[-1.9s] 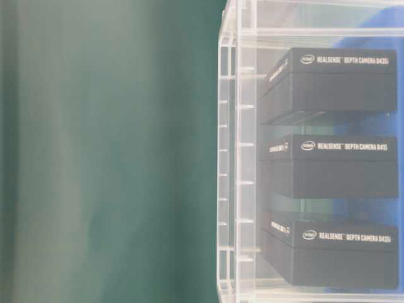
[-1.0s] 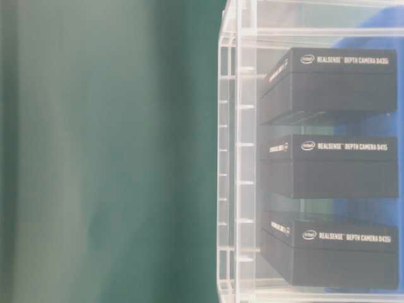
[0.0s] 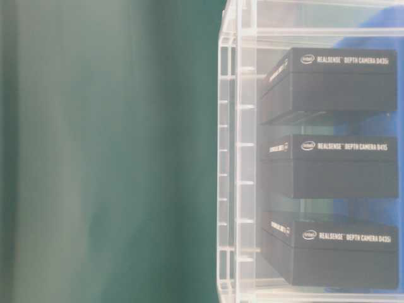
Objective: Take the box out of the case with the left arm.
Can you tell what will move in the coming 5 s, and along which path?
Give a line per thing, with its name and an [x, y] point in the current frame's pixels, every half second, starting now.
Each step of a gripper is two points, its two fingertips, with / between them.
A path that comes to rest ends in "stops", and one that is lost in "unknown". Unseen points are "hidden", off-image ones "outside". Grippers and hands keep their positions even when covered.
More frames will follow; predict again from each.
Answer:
robot's left gripper: outside outside outside outside outside outside outside outside outside outside/[99, 276] [132, 244]/[119, 171]

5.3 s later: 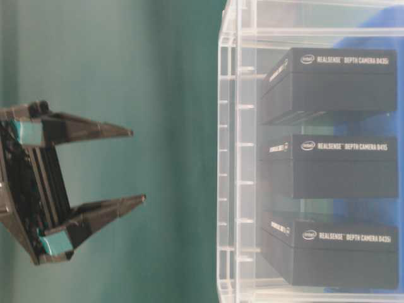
black RealSense D415 box: [331, 166] [331, 166] [331, 166] [331, 166] [331, 166] [331, 166] [331, 166] [331, 166] [331, 166] [331, 165] [323, 164]
robot's left gripper: [141, 203]/[126, 128] [144, 184]/[128, 109] [144, 184]/[128, 109] [144, 184]/[128, 109] [145, 185]/[129, 109] [193, 191]/[183, 116] [248, 195]/[240, 120] [272, 202]/[266, 128] [295, 203]/[289, 130] [295, 187]/[289, 138] [294, 185]/[288, 139]

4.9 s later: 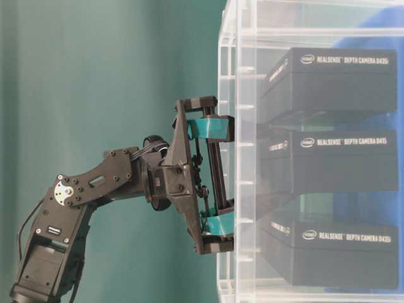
black RealSense D415 box: [330, 162] [301, 170] [187, 158] [153, 164] [126, 173] [124, 174] [125, 173] [120, 167] [95, 158] [72, 163] [135, 169]
robot's left gripper: [294, 185]/[288, 139] [264, 194]/[261, 147] [162, 183]/[157, 135] [108, 197]/[103, 149] [108, 197]/[103, 149] [108, 196]/[103, 148] [108, 196]/[103, 148] [104, 194]/[98, 143] [81, 188]/[70, 120] [37, 222]/[21, 125] [49, 221]/[34, 126]

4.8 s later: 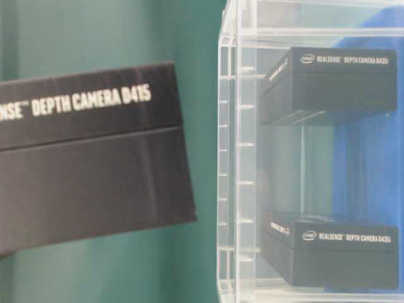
black RealSense D415 box: [74, 159] [272, 191] [375, 218] [384, 215] [389, 196] [391, 188] stops
robot's left gripper: [39, 218]/[22, 122] [186, 230]/[178, 135] [363, 243]/[355, 154] [392, 250]/[385, 162] outside outside/[401, 129] [266, 239]/[243, 92] [221, 250]/[203, 106] outside/[157, 300] outside outside

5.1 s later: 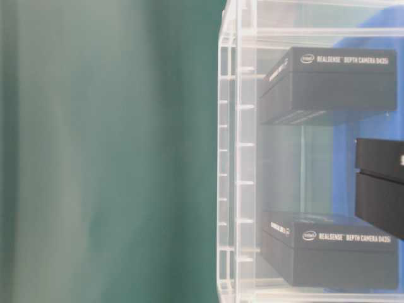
robot's left gripper: outside outside outside outside outside [171, 279]/[163, 206] [171, 277]/[166, 204] [172, 272]/[165, 198] [176, 268]/[169, 194] [182, 271]/[176, 197] [217, 278]/[213, 204]

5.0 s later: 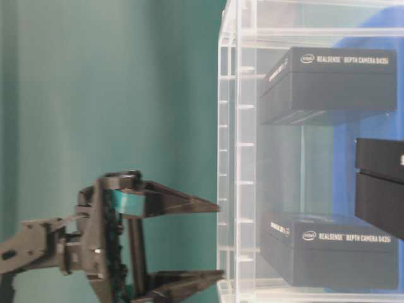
black RealSense D435i box: [330, 250] [330, 250] [330, 248] [330, 251] [329, 252] [267, 254] [191, 257] [119, 254] stops
robot's left gripper: [217, 278]/[213, 204] [263, 280]/[259, 206] [286, 277]/[284, 204] [289, 272]/[288, 216] [291, 273]/[289, 227] [266, 281]/[265, 234] [172, 274]/[167, 227] [101, 274]/[93, 226] stops

